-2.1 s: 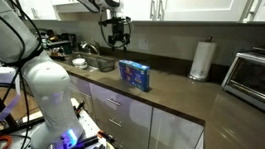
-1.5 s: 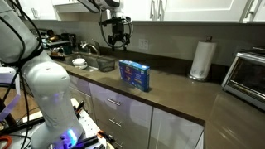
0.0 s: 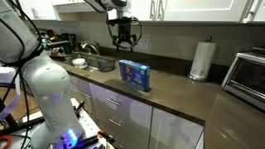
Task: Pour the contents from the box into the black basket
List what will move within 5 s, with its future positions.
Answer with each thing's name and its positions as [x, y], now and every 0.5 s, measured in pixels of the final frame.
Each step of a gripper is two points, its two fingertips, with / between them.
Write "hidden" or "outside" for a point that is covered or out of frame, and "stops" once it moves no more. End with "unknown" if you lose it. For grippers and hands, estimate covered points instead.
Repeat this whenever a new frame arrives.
gripper: [131, 53]/[119, 53] [135, 55]/[121, 55] [135, 57]/[121, 56] [139, 62]/[126, 63] [146, 61]/[135, 64] [145, 64]/[136, 67] [144, 64]/[135, 67] [144, 69]/[136, 72] [144, 72]/[138, 75] [143, 73]/[139, 75] [137, 73]/[135, 74]

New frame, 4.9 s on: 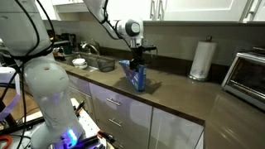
blue cardboard box: [134, 75] [129, 72] [125, 68] [122, 64] [118, 60] [112, 55] [109, 49] stops
gripper: [139, 73]/[137, 74] [134, 71]/[131, 72] [131, 66]/[128, 66] [128, 61]/[126, 62] [124, 58]/[121, 59] [117, 52]/[114, 52] [115, 46]/[112, 46] stops

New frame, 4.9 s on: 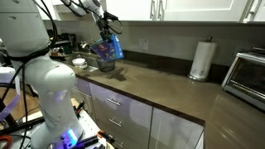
blue cardboard box: [108, 48] [106, 49] [108, 51] [110, 51] [109, 51] [107, 50] [104, 51] [105, 53] [108, 53] [108, 52] [107, 50]
gripper: [113, 45]/[112, 45] [111, 46]/[109, 46] [113, 47]/[111, 47] [115, 48]/[113, 48] [113, 47]/[112, 47] [111, 46]/[109, 46] [108, 47]/[107, 47] [110, 50]/[108, 50] [113, 50]/[111, 50] [113, 48]/[111, 48] [110, 46]/[108, 46]

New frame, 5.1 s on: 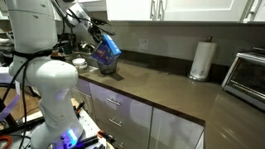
gripper: [109, 45]/[107, 46] [110, 45]/[108, 45] [110, 44]/[109, 45] [108, 43]/[106, 44] [106, 43]/[103, 43] [105, 43]/[102, 43] [105, 43]/[103, 43] [106, 41]/[103, 41] stops

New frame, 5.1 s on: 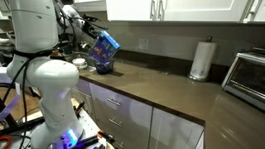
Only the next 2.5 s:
blue cardboard box: [104, 47] [105, 53] [107, 61] [108, 70] stops
gripper: [106, 40]/[103, 40] [106, 39]/[101, 40] [106, 39]/[101, 40] [107, 38]/[101, 39] [112, 38]/[105, 38] [115, 36]/[106, 36]

